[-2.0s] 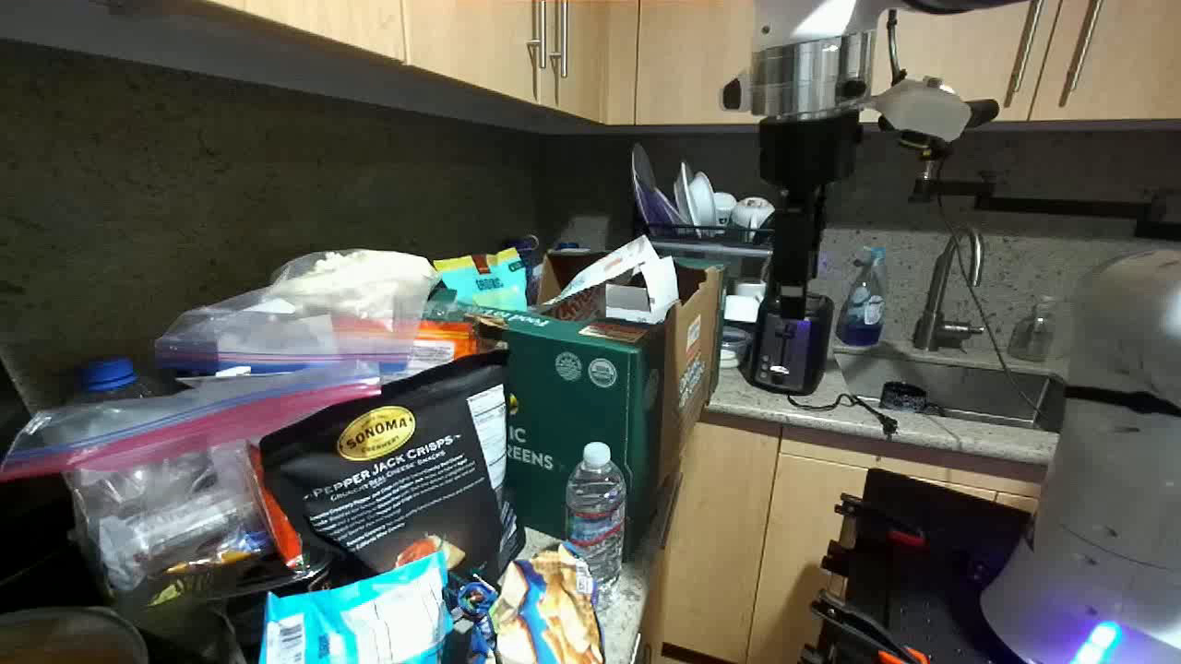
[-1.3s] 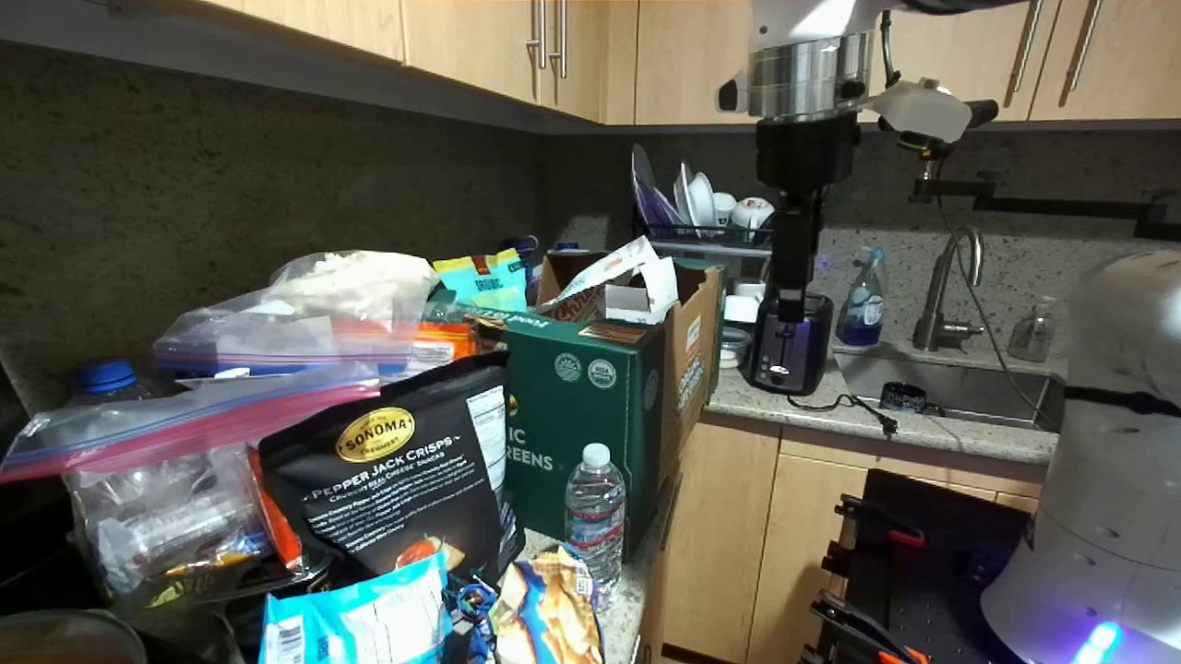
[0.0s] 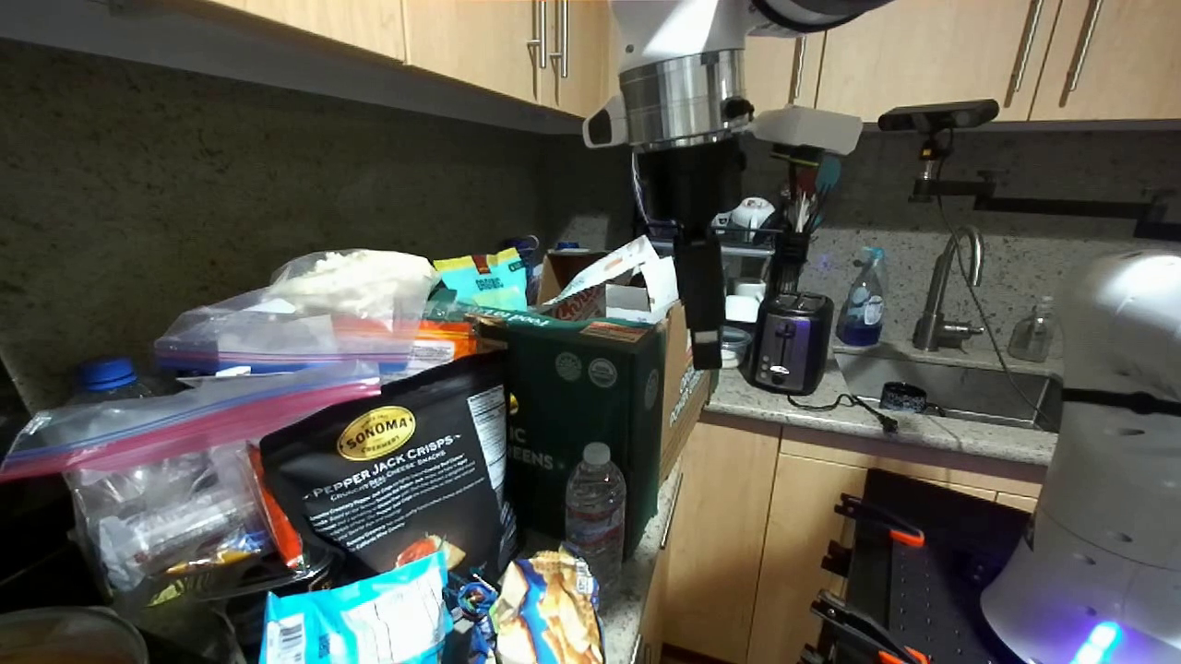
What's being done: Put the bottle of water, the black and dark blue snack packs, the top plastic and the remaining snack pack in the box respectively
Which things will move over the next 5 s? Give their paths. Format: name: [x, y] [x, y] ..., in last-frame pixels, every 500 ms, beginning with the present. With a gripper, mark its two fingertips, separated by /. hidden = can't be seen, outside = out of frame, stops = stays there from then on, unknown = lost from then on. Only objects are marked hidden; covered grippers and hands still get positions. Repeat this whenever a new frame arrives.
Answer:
clear plastic water bottle: [594, 524] [594, 524] [594, 524] [594, 524] [591, 524] [593, 524] [591, 524] [596, 524] [594, 524] [614, 522] [613, 461]
gripper: [696, 324]/[704, 365] [653, 375]/[662, 420] [612, 420]/[619, 471] [605, 430]/[611, 488] [595, 442]/[600, 502] [587, 433]/[587, 485] [585, 424]/[583, 478] [589, 451]/[589, 477] [589, 453]/[588, 474] [602, 445]/[603, 466] [594, 382]/[596, 402]

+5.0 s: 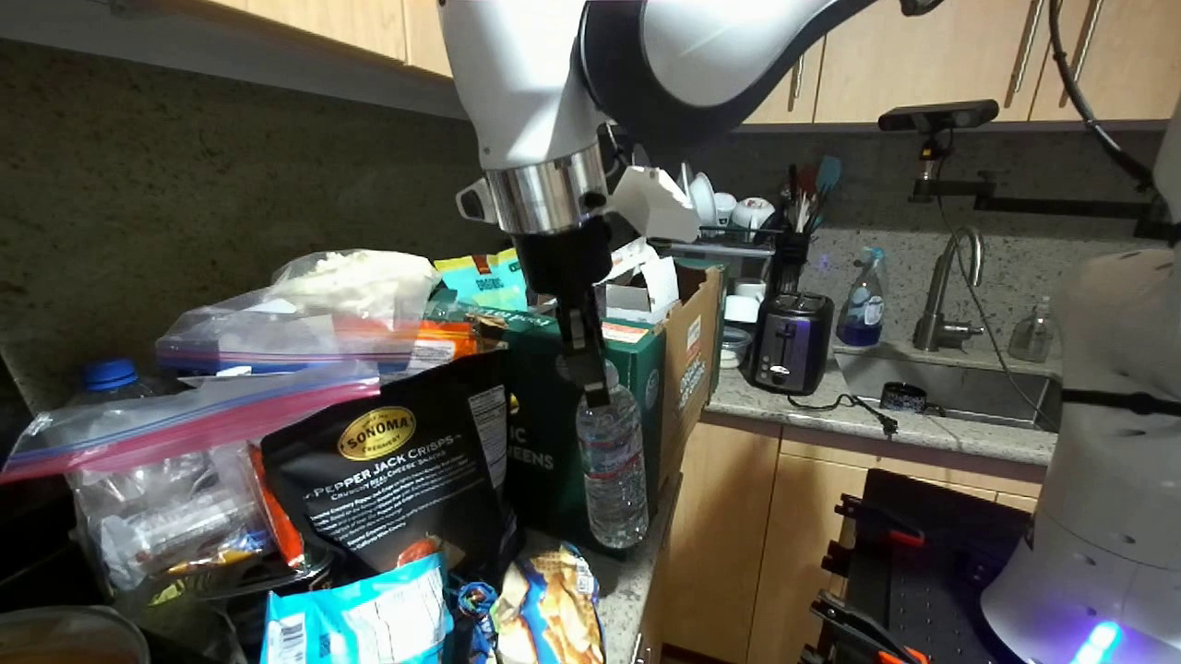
clear plastic water bottle: [613, 461] [601, 378] [602, 279] [615, 213] [624, 197] [625, 202] [627, 207] [628, 226] [627, 271] [609, 311] [611, 340]
gripper: [594, 382]/[596, 402] [591, 288]/[593, 305] [606, 181]/[608, 194] [625, 122]/[623, 133] [638, 118]/[630, 130] [637, 124]/[629, 136] [633, 139]/[620, 150] [632, 160]/[616, 171] [625, 208]/[608, 216] [612, 262]/[594, 266] [617, 287]/[598, 287]

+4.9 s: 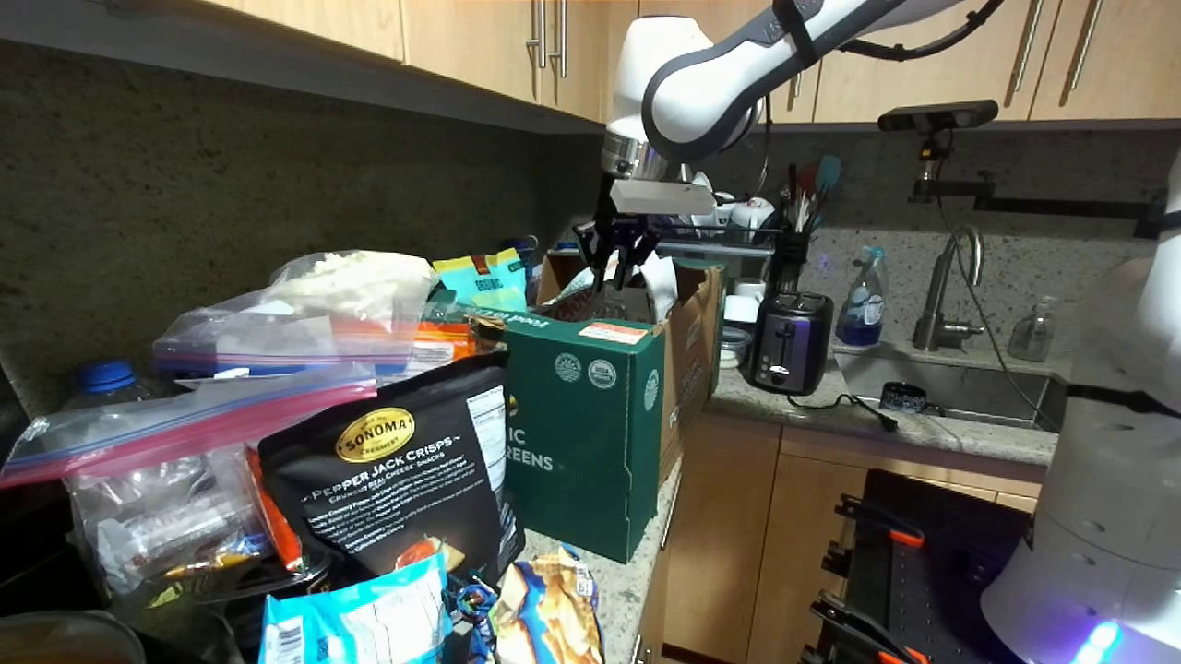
gripper: [615, 287]/[597, 288] [616, 286]/[597, 287] [608, 267]/[589, 269] [592, 258]/[575, 263] [584, 291]/[570, 298] [600, 327]/[591, 335] [611, 371]/[602, 391] [595, 399]/[592, 432] [575, 406]/[572, 441] [576, 427]/[574, 465] [549, 498]/[548, 549]

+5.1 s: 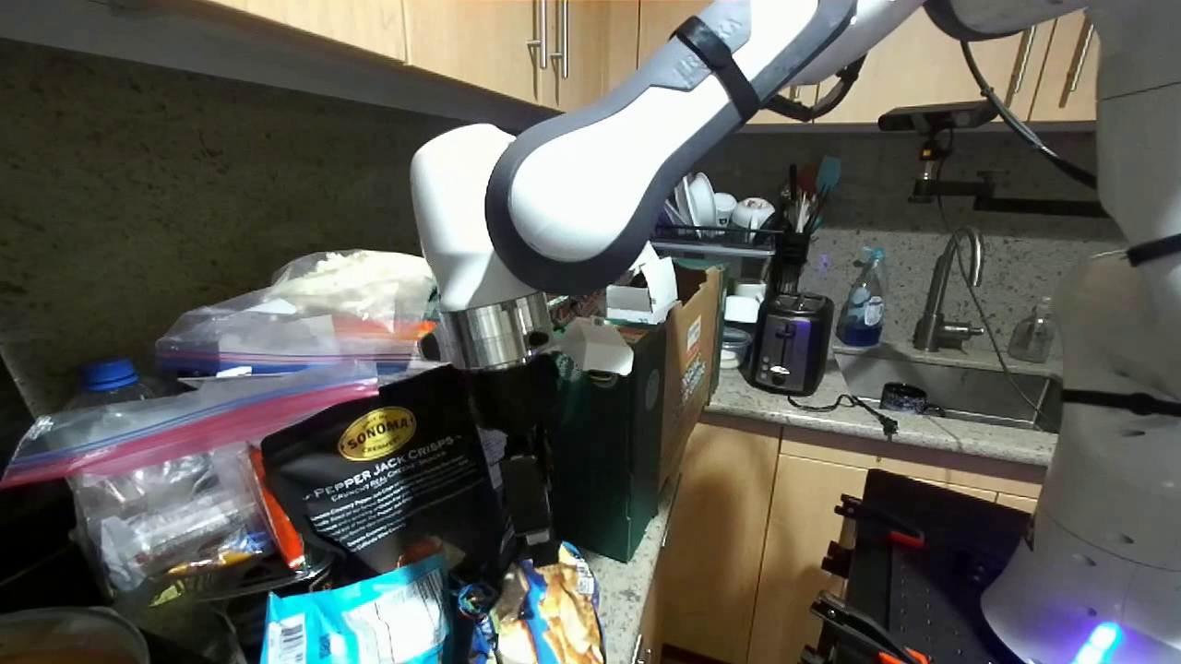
dark blue snack pack: [535, 614] [535, 616] [535, 618] [535, 620] [538, 623] [544, 621] [556, 550] [561, 448] [560, 348] [559, 247] [578, 191]
gripper: [545, 504]/[545, 557] [546, 527]/[548, 593] [546, 536]/[545, 608] [547, 547]/[546, 611] [546, 574]/[546, 594] [547, 570]/[548, 571] [561, 486]/[561, 488] [554, 355]/[554, 356] [554, 254]/[554, 254] [573, 171]/[573, 172] [603, 133]/[603, 133]

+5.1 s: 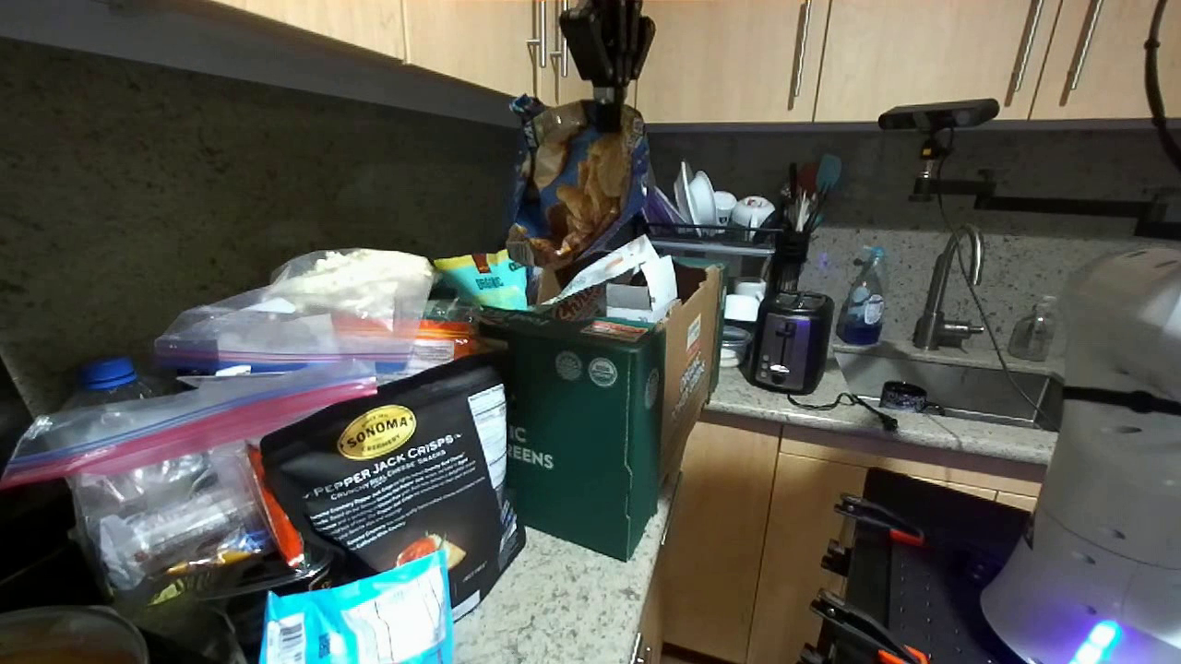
dark blue snack pack: [581, 186] [589, 188] [589, 188] [589, 183] [578, 168] [570, 170] [571, 212] [578, 262] [585, 297] hidden hidden
gripper: [607, 131]/[606, 132] [618, 132]/[617, 132] [617, 134]/[617, 134] [617, 132]/[616, 132] [607, 117]/[606, 117] [596, 129]/[595, 129] [589, 181]/[588, 181] [592, 238]/[591, 238] [602, 281]/[601, 281] [604, 306]/[603, 306] [611, 309]/[593, 311]

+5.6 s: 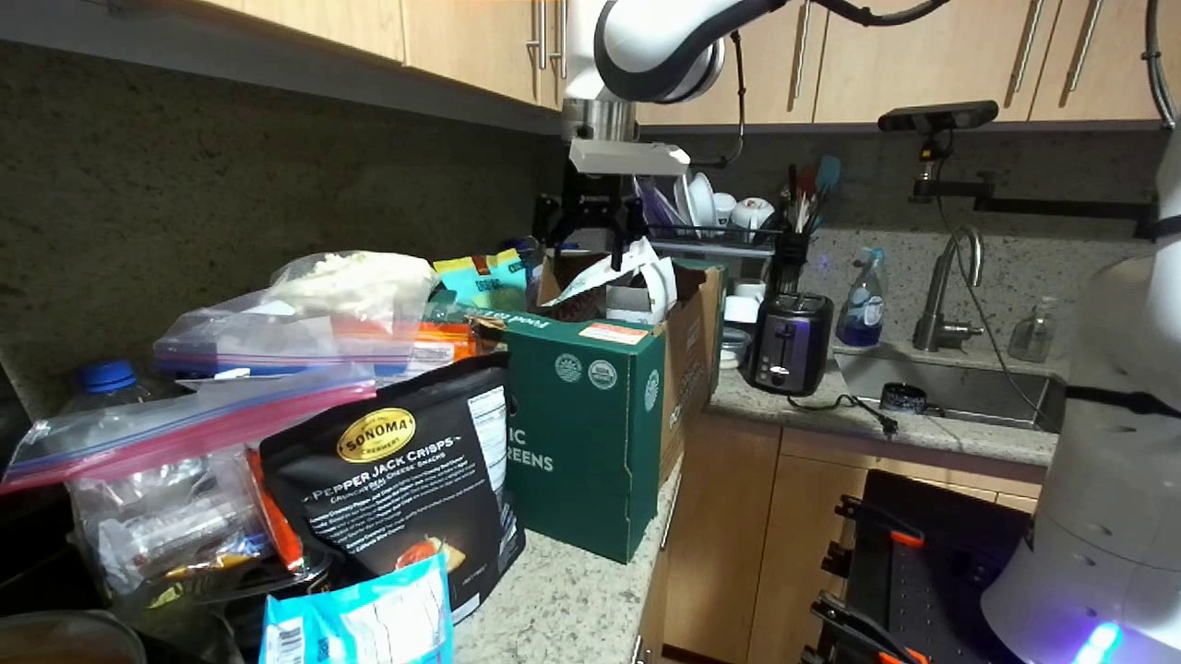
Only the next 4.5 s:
gripper: [611, 269]/[556, 271] [593, 221]/[534, 220] [568, 223]/[506, 218] [561, 241]/[520, 247] [543, 264]/[530, 278] [515, 284]/[508, 304] [501, 320]/[494, 345] [487, 342]/[476, 368] [481, 358]/[469, 385] [484, 367]/[473, 392]

